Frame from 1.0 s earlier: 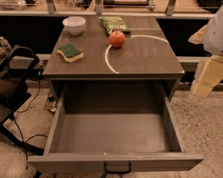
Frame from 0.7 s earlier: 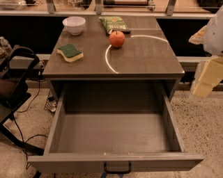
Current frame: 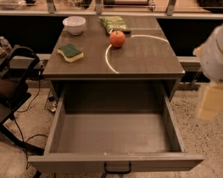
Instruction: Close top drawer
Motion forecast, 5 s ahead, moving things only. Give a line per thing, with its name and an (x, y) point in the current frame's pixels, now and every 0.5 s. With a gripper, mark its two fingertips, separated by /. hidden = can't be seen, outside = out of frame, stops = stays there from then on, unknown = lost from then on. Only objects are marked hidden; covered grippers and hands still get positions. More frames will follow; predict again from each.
gray drawer with black handle: (115, 127) (115, 127) (115, 127) (115, 127) (115, 127) (115, 127) (115, 127) (115, 127) (115, 127) (115, 125) (115, 118)
robot gripper: (203, 122)/(194, 53) outside outside outside outside outside outside outside (137, 176)/(142, 174) (136, 169)/(140, 164) (137, 167)/(138, 159)

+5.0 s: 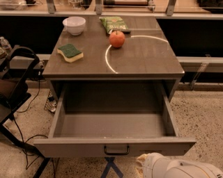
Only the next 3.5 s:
gray drawer with black handle: (115, 118) (114, 108) (114, 105) (114, 104) (114, 99) (114, 93) (114, 91) (114, 91)
robot gripper: (137, 167)/(138, 159) (134, 153)/(135, 144) (131, 140)/(131, 132) (128, 128)/(131, 121) (128, 120)/(130, 113) (126, 110)/(128, 104) (124, 105)/(126, 99) (124, 105)/(126, 99)

